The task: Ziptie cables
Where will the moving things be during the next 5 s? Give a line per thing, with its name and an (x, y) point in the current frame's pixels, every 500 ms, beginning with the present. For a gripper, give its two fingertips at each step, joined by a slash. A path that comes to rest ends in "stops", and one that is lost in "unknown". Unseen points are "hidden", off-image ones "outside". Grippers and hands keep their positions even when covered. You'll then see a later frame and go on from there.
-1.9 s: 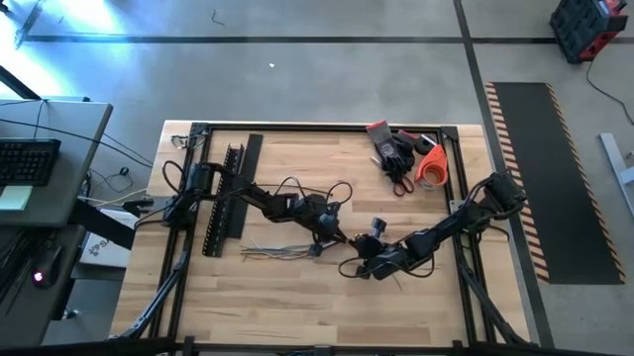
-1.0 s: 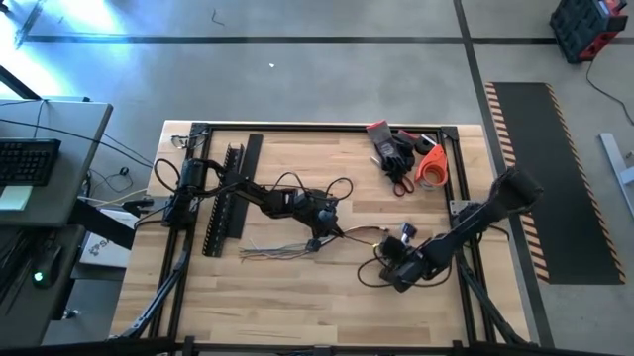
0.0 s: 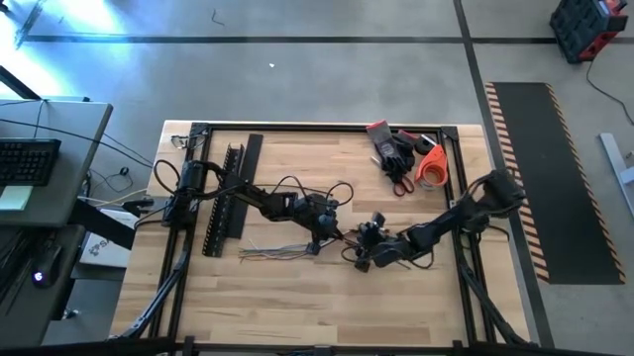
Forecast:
robot's right gripper: (346, 242)/(349, 231) (343, 240)/(344, 238) (346, 239)/(346, 239) (344, 240)/(344, 240) (344, 241)/(344, 241) (344, 241)/(344, 241) (353, 247)/(353, 247) (379, 243)/(379, 242) (356, 240)/(361, 228) (342, 243)/(345, 236) (344, 235)/(344, 235)

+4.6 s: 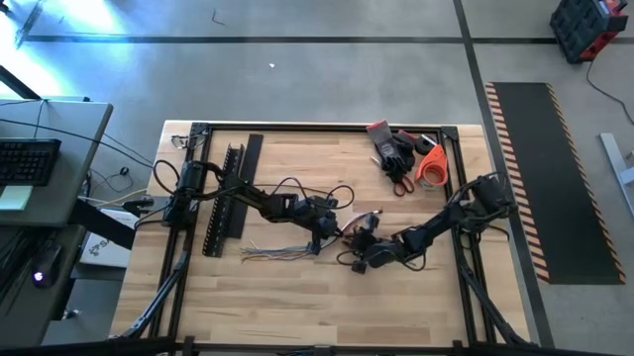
black zip tie: (375, 248) (380, 251) (385, 254) (386, 256) stops
black zip tie: (292, 187) (292, 187) (292, 187) (292, 187) (292, 187) (292, 187) (295, 191) (296, 194) (297, 198) (293, 213) (288, 227)
robot's left gripper: (341, 235)/(341, 235) (340, 234)/(340, 234) (337, 235)/(337, 236) (334, 223)/(334, 224) (312, 198)/(312, 202) (310, 194)/(310, 198) (310, 199)/(311, 203) (311, 204)/(312, 208) (314, 208)/(314, 212) (316, 217)/(315, 222) (320, 220)/(318, 227)
robot's right gripper: (343, 241)/(344, 236) (346, 236)/(346, 236) (360, 242)/(360, 242) (359, 246)/(361, 240) (348, 227)/(351, 216) (332, 195)/(334, 188) (331, 213)/(332, 207) (334, 217)/(332, 209) (331, 219)/(331, 212) (332, 222)/(332, 221) (330, 236)/(330, 236)

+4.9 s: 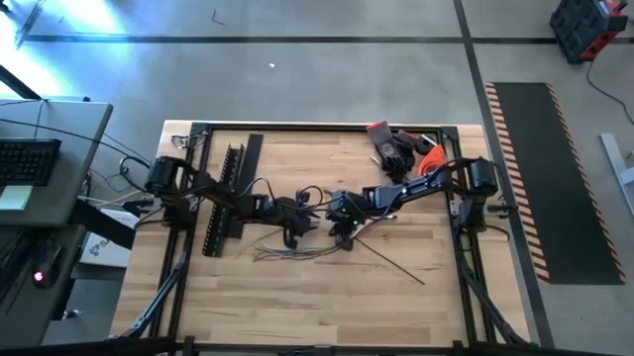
black zip tie: (289, 226) (283, 227) (276, 228) (273, 231) (275, 236) (277, 242) (278, 244) (280, 242) (289, 240) (303, 256) (319, 281)
robot's left gripper: (320, 219)/(318, 226) (310, 212)/(309, 221) (307, 223)/(307, 227) (315, 234)/(315, 234) (319, 242)/(319, 242) (318, 243)/(318, 243) (319, 242)/(319, 242) (319, 242)/(319, 242) (319, 230)/(318, 234) (289, 239)/(288, 243) (279, 252)/(278, 261)
robot's right gripper: (330, 234)/(330, 234) (330, 238)/(330, 238) (331, 244)/(331, 244) (355, 237)/(355, 237) (342, 252)/(340, 248) (329, 246)/(324, 245) (323, 248)/(319, 248) (321, 244)/(321, 244) (328, 247)/(328, 247) (342, 263)/(342, 263) (373, 311)/(373, 311)

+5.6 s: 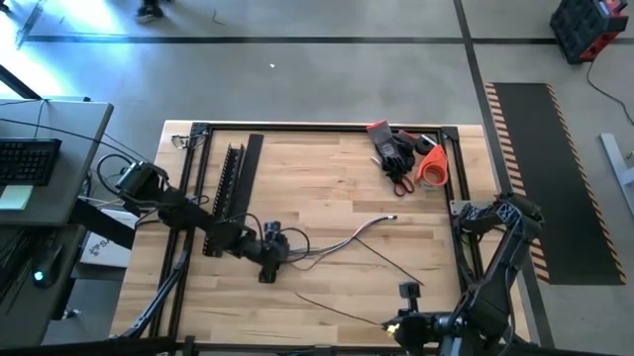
black zip tie: (337, 311) (337, 310) (338, 313) (341, 320) (340, 316) (340, 316) (338, 309) (327, 277) (321, 259) (301, 240) (306, 237)
robot's left gripper: (284, 251)/(283, 262) (285, 252)/(285, 260) (298, 254)/(297, 268) (294, 246)/(294, 259) (300, 244)/(300, 259) (300, 242)/(300, 256) (301, 249)/(301, 250) (303, 251)/(303, 251) (304, 255)/(304, 255) (304, 253)/(304, 261) (303, 265)/(301, 275)
robot's right gripper: (383, 326)/(383, 326) (383, 324)/(383, 324) (381, 329)/(381, 329) (385, 335)/(385, 335) (383, 332)/(383, 332) (383, 333)/(383, 333) (383, 329)/(383, 329) (364, 308)/(364, 308) (347, 294)/(347, 294) (326, 280)/(326, 280) (317, 275)/(317, 275)

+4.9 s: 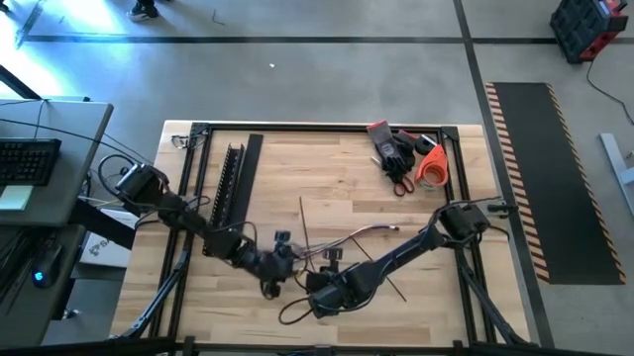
robot's left gripper: (302, 261)/(300, 271) (309, 269)/(307, 279) (310, 277)/(310, 278) (303, 280)/(303, 280) (301, 273)/(301, 273) (304, 271)/(304, 271) (305, 268)/(305, 268) (306, 267)/(306, 267) (306, 263)/(306, 263) (307, 252)/(307, 252) (299, 244)/(299, 244)
robot's right gripper: (318, 276)/(318, 276) (310, 278)/(310, 278) (309, 279)/(309, 278) (312, 278)/(313, 265) (306, 233)/(309, 223) (299, 209)/(302, 201) (297, 216)/(298, 206) (295, 217)/(295, 213) (303, 210)/(303, 210) (306, 226)/(306, 226) (304, 227)/(304, 227)

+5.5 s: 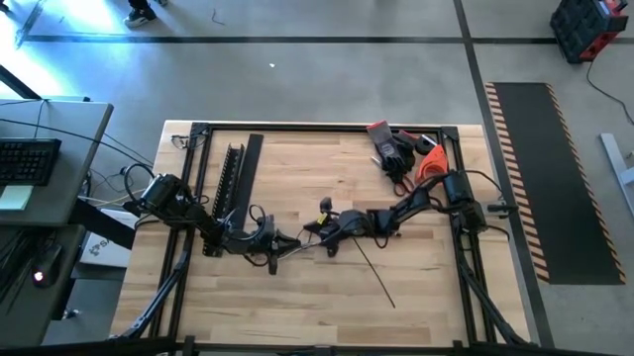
black zip tie: (308, 231) (307, 233) (306, 236) (304, 238) (306, 241) (306, 241) (310, 242) (314, 244) (316, 247) (314, 250) (311, 254)
robot's left gripper: (301, 243)/(301, 243) (301, 247)/(301, 247) (303, 249)/(303, 249) (303, 249)/(303, 249) (307, 252)/(307, 252) (307, 249)/(307, 249) (306, 254)/(306, 254) (318, 252)/(318, 252) (317, 252)/(317, 252) (314, 260)/(314, 260) (305, 267)/(304, 274)
robot's right gripper: (304, 228)/(304, 228) (304, 228)/(304, 228) (304, 232)/(304, 232) (302, 237)/(302, 237) (303, 249)/(303, 249) (305, 246)/(304, 245) (323, 246)/(322, 232) (331, 273)/(334, 259) (310, 265)/(318, 253) (314, 261)/(319, 256) (317, 259)/(317, 259)

